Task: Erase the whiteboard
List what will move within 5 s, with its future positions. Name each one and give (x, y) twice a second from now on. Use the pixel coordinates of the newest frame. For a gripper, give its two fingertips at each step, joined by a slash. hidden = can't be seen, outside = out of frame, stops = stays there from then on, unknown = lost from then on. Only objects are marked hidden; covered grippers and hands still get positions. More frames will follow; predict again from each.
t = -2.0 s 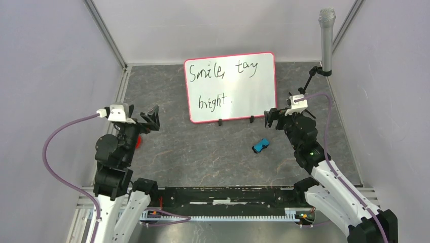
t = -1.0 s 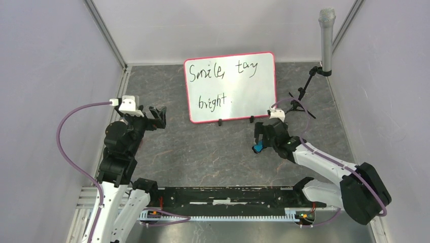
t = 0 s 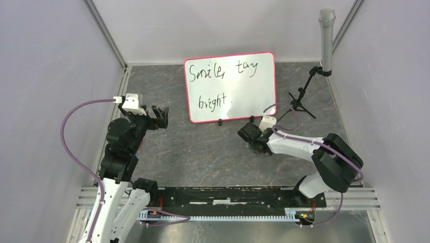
blue eraser: hidden hidden hidden hidden hidden (241, 107) (236, 99) (233, 98) hidden hidden hidden
robot's left gripper: (146, 105)/(167, 107) (150, 105)/(170, 107) (153, 106)/(173, 108) (158, 106)/(177, 107) (168, 93)/(181, 87) (176, 87)/(181, 82) (184, 90)/(187, 87) (187, 89)/(189, 87) stops
robot's right gripper: (254, 144)/(267, 149) (258, 146)/(271, 147) (259, 145)/(264, 144) (255, 140)/(260, 139) (250, 120)/(255, 118) (241, 109)/(245, 107) (235, 99)/(239, 97) (235, 97)/(239, 95) (230, 97)/(234, 95) (212, 107)/(216, 104) (233, 97)/(237, 95)

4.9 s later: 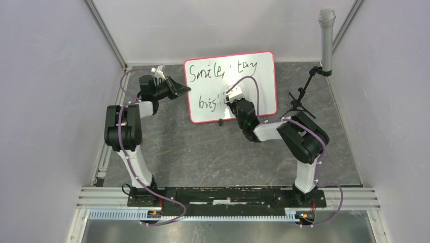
blue eraser: hidden (231, 101) (234, 97) (232, 94) (231, 94) (227, 95) (212, 101) (229, 89) (211, 103) (225, 98) (229, 99)
robot's right gripper: (232, 97)/(236, 95) (233, 98)/(237, 96) (231, 100)/(240, 95) (232, 96)/(234, 95) (230, 96)/(234, 93) (225, 96)/(229, 94) (211, 102)/(215, 100) (231, 89)/(235, 88) (211, 101)/(214, 99) (229, 98)/(232, 96) (228, 99)/(232, 97)

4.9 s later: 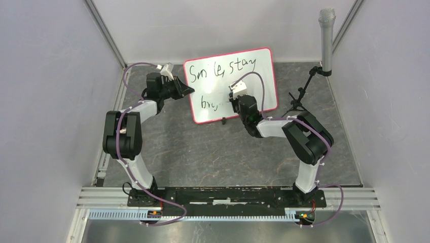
blue eraser: (232, 97) (218, 104) (234, 97) (219, 103) (214, 106) (216, 106) (220, 106) (211, 111) (216, 109) hidden hidden
robot's right gripper: (232, 98)/(236, 97) (214, 106)/(218, 104) (234, 98)/(238, 97) (206, 108)/(209, 105) (226, 103)/(229, 101) (210, 110)/(213, 107) (226, 106)/(229, 104) (211, 111)/(215, 108) (220, 109)/(224, 107) (202, 107)/(205, 105) (212, 98)/(216, 96)

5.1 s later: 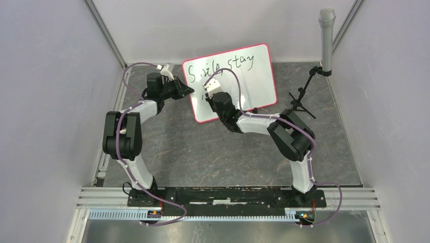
blue eraser: hidden hidden hidden hidden (230, 87) (240, 76) hidden hidden hidden hidden hidden
robot's left gripper: (191, 90)/(192, 90) (191, 91)/(192, 90) (191, 91)/(193, 90) (190, 91)/(194, 89) (177, 81)/(185, 75) (182, 74)/(185, 71) (186, 75)/(187, 74) (187, 76)/(188, 76) stops
robot's right gripper: (212, 97)/(216, 96) (198, 98)/(201, 96) (217, 93)/(220, 92) (213, 99)/(216, 98) (233, 88)/(236, 87) (245, 77)/(249, 76) (258, 63)/(262, 62) (255, 61)/(259, 60) (235, 67)/(239, 66) (243, 64)/(246, 63) (248, 65)/(252, 64)

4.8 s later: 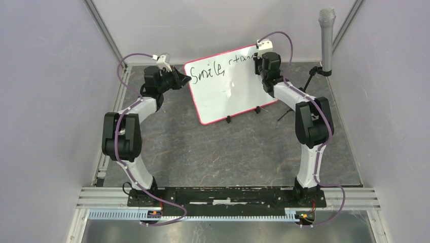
robot's right gripper: (256, 63)/(259, 62) (224, 67)/(227, 65) (247, 57)/(251, 55) (254, 56)/(258, 55) (238, 60)/(242, 59) (233, 56)/(236, 55) (260, 53)/(263, 52) (244, 61)/(247, 59) (258, 58)/(261, 57) (249, 60)/(252, 59) (257, 53)/(261, 52)

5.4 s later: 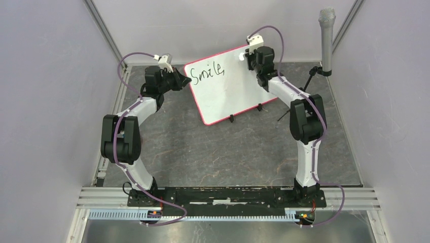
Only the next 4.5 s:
blue eraser: hidden (219, 74) (214, 77) (217, 76) (213, 72) (218, 66) (202, 72) hidden hidden hidden
robot's right gripper: (247, 58)/(251, 57) (219, 75)/(222, 73) (227, 76)/(230, 74) (218, 78)/(221, 76) (218, 72)/(221, 71) (219, 68)/(222, 67) (207, 72)/(210, 70) (219, 64)/(223, 63) (199, 71)/(203, 69) (225, 61)/(229, 60)

